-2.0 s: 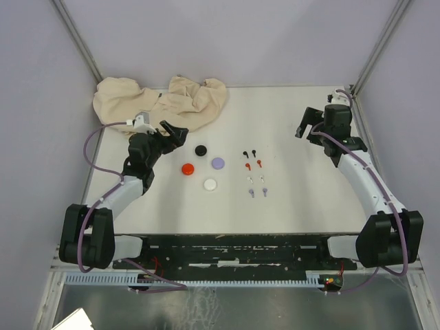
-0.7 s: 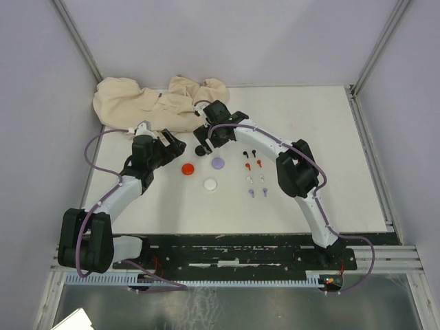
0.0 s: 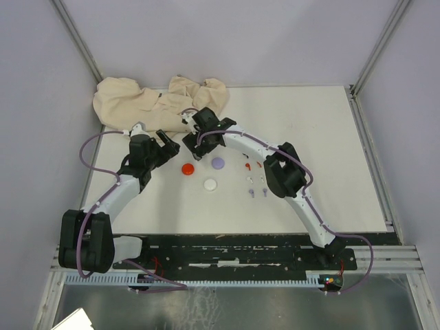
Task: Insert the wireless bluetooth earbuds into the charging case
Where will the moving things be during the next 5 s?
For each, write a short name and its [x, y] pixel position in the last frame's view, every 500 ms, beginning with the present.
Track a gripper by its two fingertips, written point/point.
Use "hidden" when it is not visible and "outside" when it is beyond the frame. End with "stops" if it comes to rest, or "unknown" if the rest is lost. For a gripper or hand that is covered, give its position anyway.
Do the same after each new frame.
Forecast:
black round charging case: [201, 150] [201, 150] [201, 150] [206, 146] [214, 138] [217, 147] stops
robot's left gripper: [161, 156]/[177, 145] [160, 157]/[176, 146] [160, 157]/[175, 146] [161, 155]/[176, 145] [183, 145]/[193, 135] [205, 143]/[211, 134] [210, 144]/[214, 137] [212, 144]/[215, 139] stops
robot's right gripper: [196, 157]/[209, 146] [196, 159]/[208, 148] [196, 155]/[206, 147] [201, 155]/[209, 148] [209, 137]/[218, 128] [214, 150]/[222, 141] [212, 151]/[220, 142] [211, 151]/[219, 142] [210, 149]/[218, 140] [215, 143]/[232, 128] [223, 143]/[241, 130]

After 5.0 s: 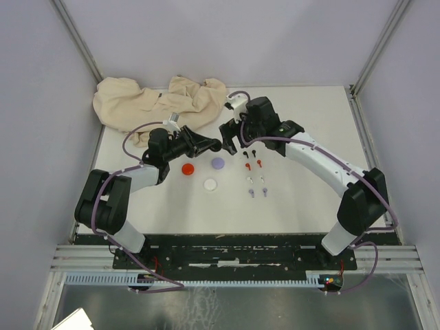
black round charging case: [216, 145] [214, 144] [214, 144] [214, 144] [215, 144] [216, 144] [216, 143] [217, 143] [214, 143] [211, 141] [208, 140]
robot's left gripper: [214, 144]/[215, 141] [216, 144]/[217, 142] [215, 142]/[216, 140] [214, 144]/[216, 139] [212, 143]/[214, 138] [213, 141]/[213, 139] [213, 141]/[213, 140] [212, 141]/[213, 140] [212, 140]/[212, 139] [207, 136]/[207, 136] [205, 137]/[205, 136]
robot's right gripper: [223, 146]/[240, 133] [211, 155]/[226, 141] [213, 153]/[222, 145] [213, 153]/[221, 144] [213, 153]/[221, 144] [213, 153]/[221, 145] [217, 149]/[233, 134] [223, 137]/[241, 125] [221, 144]/[239, 133] [229, 146]/[247, 137] [239, 151]/[250, 146]

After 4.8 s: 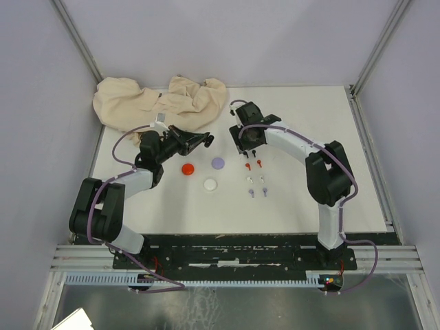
black round charging case: [208, 140] [208, 140] [208, 140] [208, 140] [208, 140] [208, 140] [210, 141] [213, 142] [217, 142] [226, 143] [229, 141]
black earbud: [245, 154] [245, 154] [245, 154] [245, 154] [245, 154] [245, 154] [242, 140] [238, 122] [234, 115] [231, 122] [229, 130]
robot's left gripper: [205, 137]/[205, 136] [205, 137]/[205, 136] [205, 137]/[205, 136] [205, 137]/[205, 136] [205, 137]/[205, 137] [205, 137]/[205, 137] [205, 140]/[205, 140] [210, 143]/[210, 143] [211, 138]/[211, 138] [224, 139]/[224, 139] [225, 136]/[225, 135]
robot's right gripper: [240, 151]/[252, 145] [239, 151]/[249, 147] [241, 152]/[249, 149] [241, 154]/[248, 151] [242, 154]/[247, 152] [243, 153]/[246, 152] [240, 140]/[243, 139] [236, 117]/[239, 115] [236, 113]/[239, 111] [231, 123]/[233, 120] [227, 132]/[229, 129]

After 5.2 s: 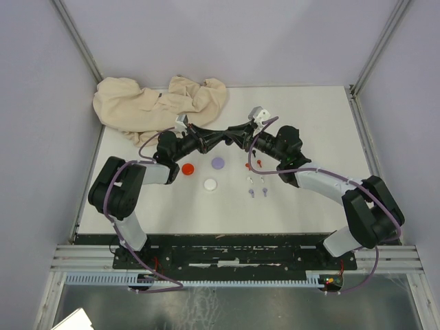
black round charging case: [229, 139] [229, 139] [230, 138] [230, 138] [229, 136] [225, 135] [220, 140] [217, 144] stops
robot's left gripper: [225, 134]/[225, 133] [226, 134]/[226, 134] [226, 134]/[226, 133] [226, 133]/[226, 132] [226, 131]/[226, 131] [218, 131]/[218, 130] [213, 135]/[213, 135] [213, 140]/[213, 139] stops
robot's right gripper: [226, 132]/[228, 129] [225, 137]/[227, 134] [226, 138]/[228, 136] [227, 139]/[229, 136] [224, 142]/[232, 131] [245, 104]/[262, 98] [250, 144]/[264, 141] [248, 151]/[261, 149] [248, 151]/[258, 149] [250, 152]/[258, 150] [252, 152]/[255, 151]

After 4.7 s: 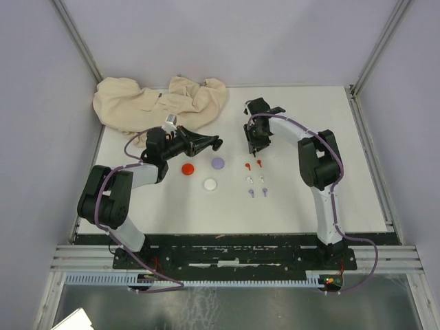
black round charging case: [217, 144] [217, 144] [224, 148] [226, 146] [227, 145] [227, 143] [228, 143] [227, 139] [226, 134] stops
black earbud: [254, 153] [254, 153] [250, 131] [234, 139] [230, 138] [229, 140] hidden hidden hidden hidden hidden
robot's left gripper: [213, 140]/[213, 139] [213, 140]/[213, 140] [220, 144]/[220, 143] [223, 142]/[223, 141] [224, 141]/[224, 140] [224, 139]/[224, 138] [224, 138]/[224, 137] [224, 136]/[224, 135] [221, 131]/[221, 130] [227, 128]/[227, 127] [228, 129]/[228, 129]
robot's right gripper: [250, 152]/[257, 151] [253, 151]/[254, 151] [249, 127]/[251, 126] [233, 136]/[234, 135] [229, 134]/[230, 133] [228, 137]/[229, 136] [228, 139]/[230, 137] [225, 140]/[234, 132] [241, 133]/[254, 126] [226, 152]/[240, 143] [224, 142]/[240, 133]

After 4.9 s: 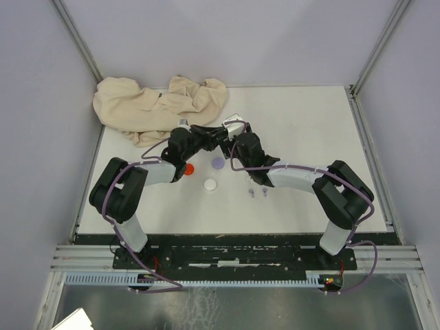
black round charging case: [223, 134] [225, 136] [227, 138] [227, 136] [222, 131] [210, 135] [206, 144] [206, 149] stops
robot's left gripper: [228, 129]/[228, 128] [227, 133]/[227, 132] [228, 134]/[228, 133] [230, 136]/[230, 135] [218, 132]/[218, 131] [206, 131]/[206, 131] [203, 142]/[204, 142] [203, 146]/[204, 146] [199, 150]/[204, 146] [191, 151]/[198, 145] [183, 143]/[190, 137]
robot's right gripper: [224, 142]/[240, 134] [229, 139]/[245, 130] [232, 140]/[249, 131] [236, 142]/[253, 132] [250, 140]/[269, 132] [251, 138]/[271, 131] [242, 149]/[258, 143] [222, 159]/[237, 151] [215, 165]/[228, 155] [212, 164]/[225, 154] [213, 169]/[226, 159]

